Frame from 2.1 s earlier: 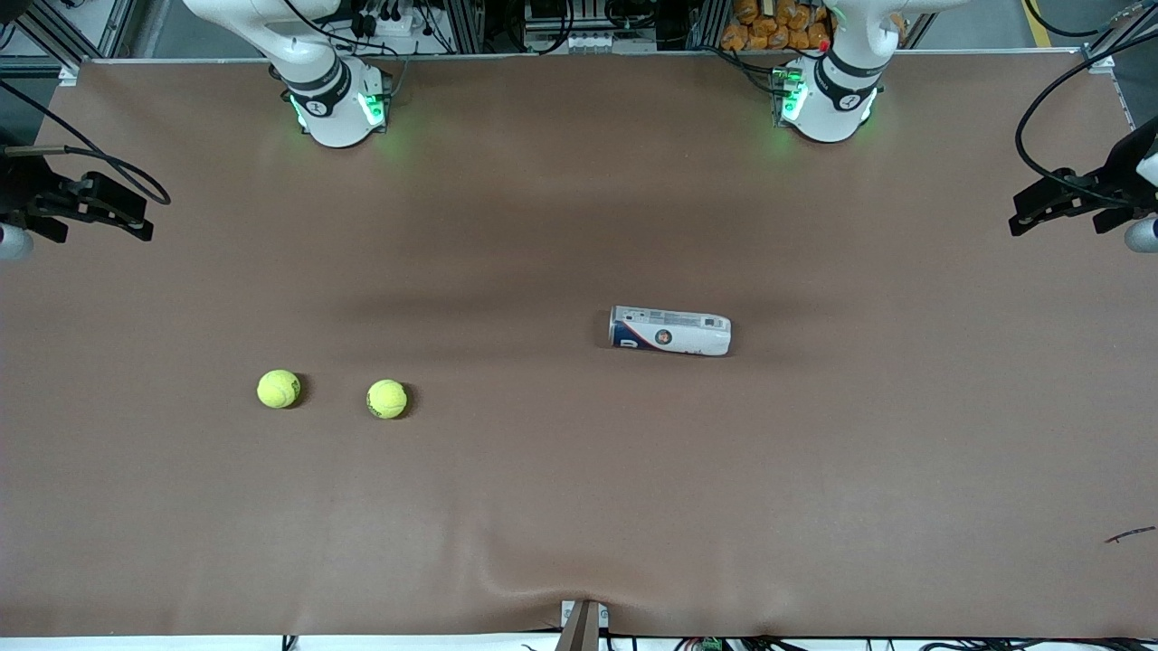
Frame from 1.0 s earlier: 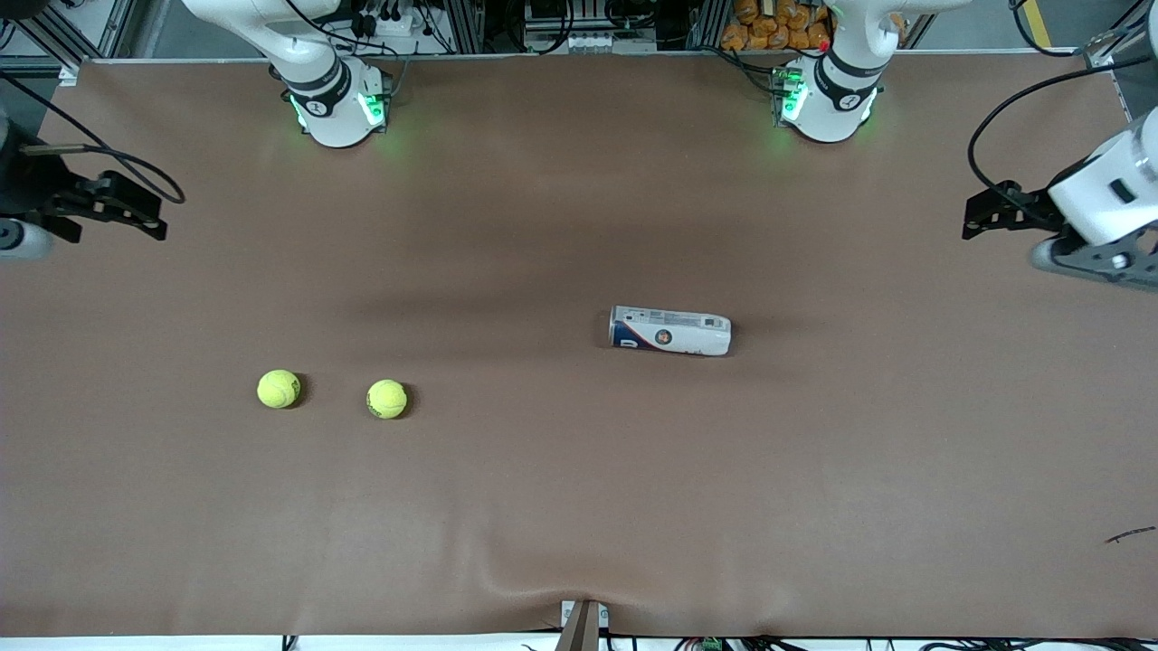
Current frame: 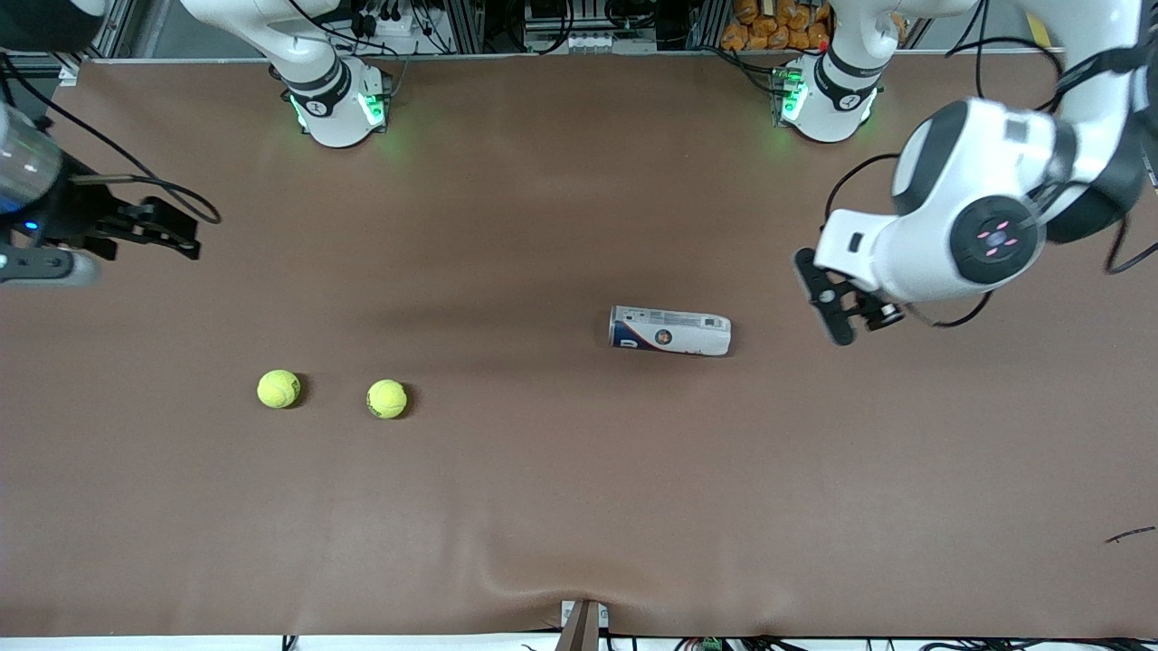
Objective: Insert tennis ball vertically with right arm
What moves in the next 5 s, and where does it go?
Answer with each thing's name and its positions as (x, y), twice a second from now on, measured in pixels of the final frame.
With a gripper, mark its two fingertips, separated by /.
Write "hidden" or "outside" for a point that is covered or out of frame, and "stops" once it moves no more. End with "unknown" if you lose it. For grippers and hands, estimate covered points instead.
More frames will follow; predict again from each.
tennis ball can: (669, 331) (669, 331) (669, 331) (669, 331) (669, 331) (669, 331) (669, 331) (669, 333) (663, 334) (644, 327) (617, 328)
robot's left gripper: (826, 251)/(853, 306) (756, 286)/(763, 341) (705, 289)/(703, 339) (692, 298)/(689, 346) (677, 297)/(677, 343) (682, 303)/(681, 348) (681, 305)/(679, 350) (685, 316)/(683, 352) (680, 325)/(677, 352) (662, 317)/(659, 343) (646, 324)/(639, 350)
robot's right gripper: (118, 253)/(195, 252) (94, 250)/(172, 250) (92, 252)/(170, 252) (91, 253)/(169, 253) (92, 253)/(170, 253) (98, 256)/(176, 255) (94, 257)/(170, 258) (50, 240)/(126, 241) (79, 239)/(153, 239) (162, 283)/(230, 286) (251, 343)/(307, 351)

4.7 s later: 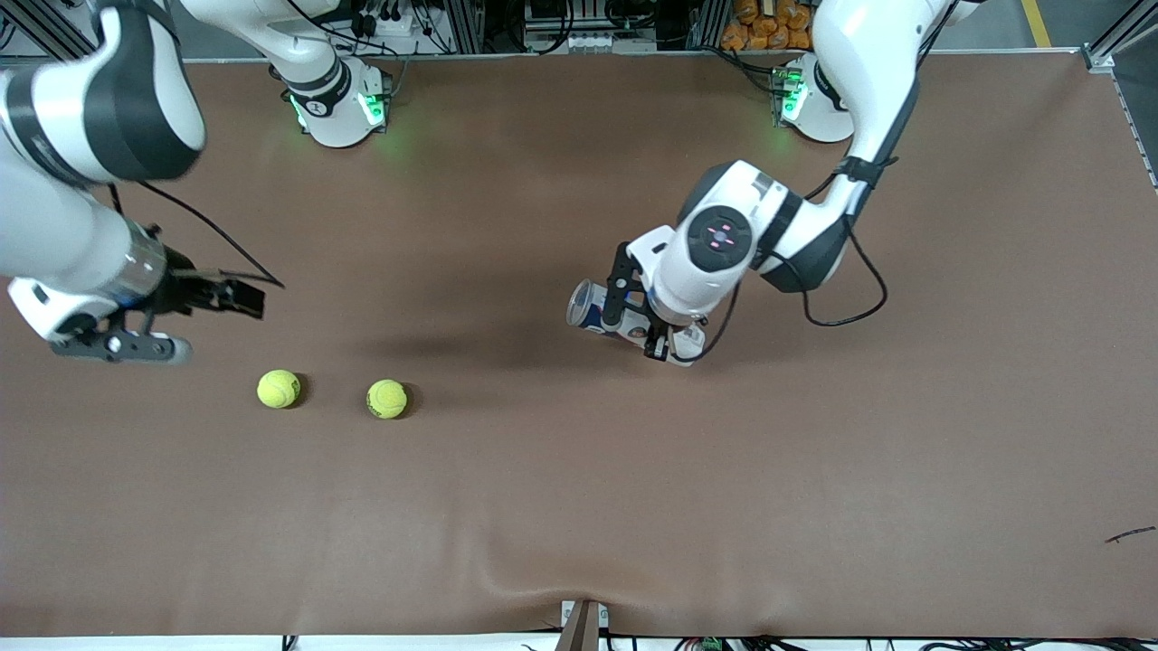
tennis ball can: (633, 324) (607, 331) (581, 332) (553, 327) (537, 323) stops
yellow tennis ball: (385, 400) (385, 400) (385, 400) (385, 400) (384, 399) (382, 398) (414, 358) (497, 302) (535, 280) (537, 290) (539, 300)
robot's left gripper: (654, 319)/(649, 345) (632, 327)/(624, 354) (588, 339)/(583, 366) (542, 326)/(540, 353) (538, 320)/(537, 348) (536, 315)/(535, 348) stops
robot's right gripper: (195, 310)/(260, 313) (292, 358)/(345, 369) (371, 367)/(418, 384) (357, 383)/(401, 402) (367, 386)/(409, 406) (371, 387)/(400, 402) (382, 351)/(414, 369) (492, 279)/(521, 304) (526, 256)/(554, 283) (530, 273)/(557, 300) (528, 274)/(562, 308)

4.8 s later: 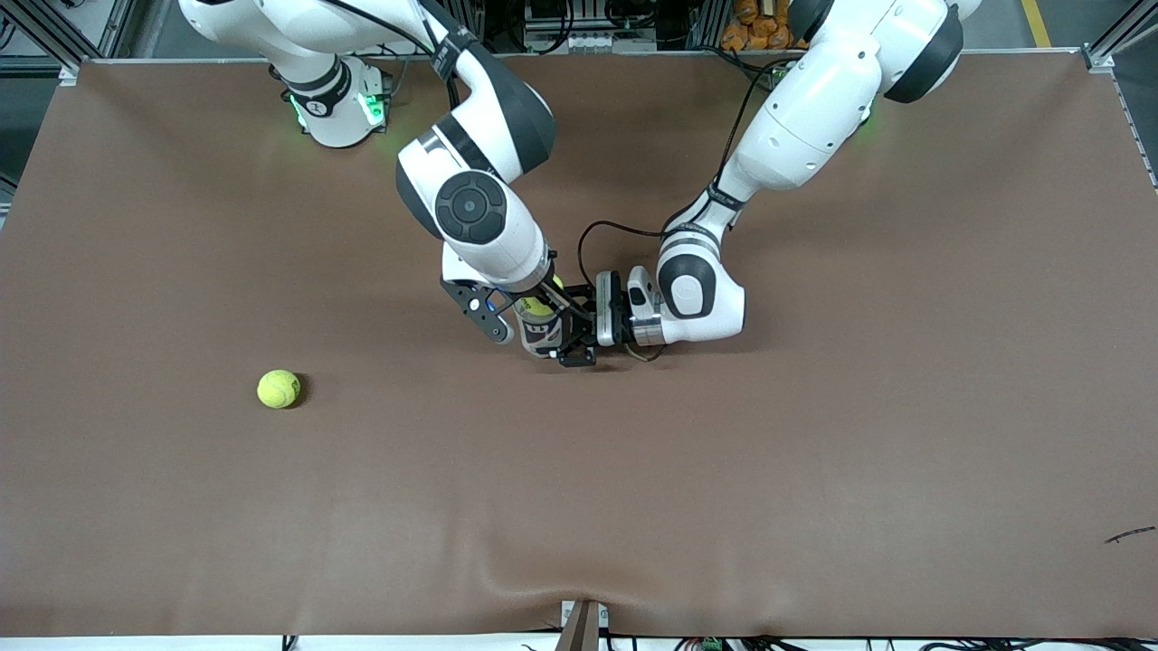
yellow tennis ball: (279, 389) (279, 389) (279, 389) (279, 389) (279, 389) (279, 389) (279, 389) (280, 380) (374, 333) (454, 312) (534, 291)
robot's right gripper: (531, 276)/(560, 304) (519, 275)/(556, 314) (385, 317)/(427, 357) (282, 363)/(327, 393) (271, 381)/(315, 405) (253, 381)/(299, 399) (262, 381)/(300, 394) (265, 375)/(297, 385) (362, 324)/(397, 340) (463, 295)/(495, 315) (527, 278)/(557, 298)

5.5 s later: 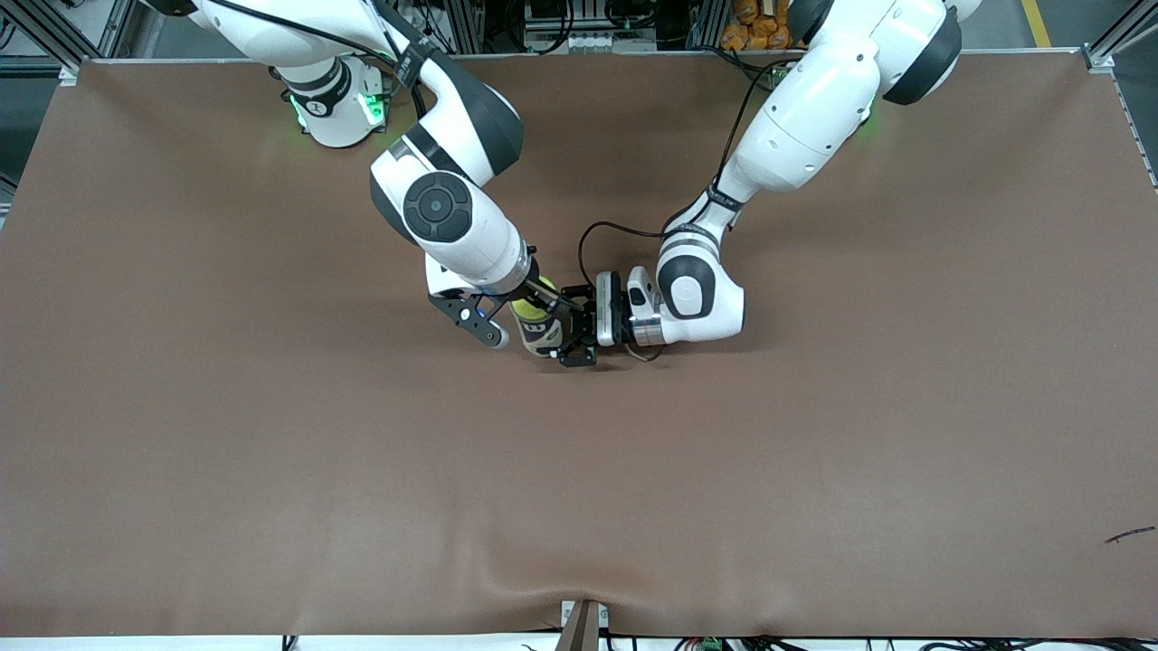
robot's left gripper: (538, 311)/(538, 350) (539, 309)/(539, 351) (546, 308)/(546, 354) (571, 297)/(571, 344) (644, 291)/(637, 339) (737, 289)/(726, 338) (817, 287)/(811, 340) (854, 278)/(868, 329) (872, 274)/(915, 312) (882, 281)/(935, 310) (889, 277)/(952, 293)
robot's right gripper: (520, 284)/(555, 308) (502, 289)/(545, 320) (372, 313)/(424, 336) (259, 313)/(320, 321) (113, 274)/(178, 271) (66, 209)/(137, 205) stops

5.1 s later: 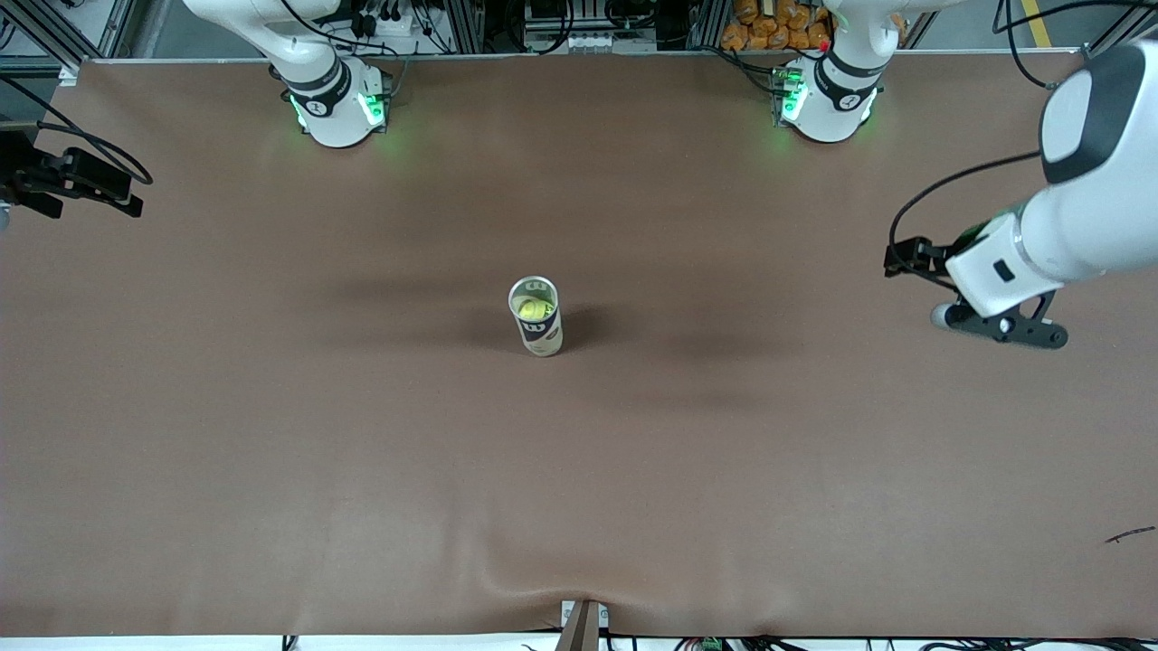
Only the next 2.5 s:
robot's left gripper: (890, 272)/(955, 285) (941, 257)/(1011, 264) (958, 234)/(1029, 221) (969, 188)/(1041, 171) (984, 195)/(1054, 176) (998, 204)/(1071, 191)

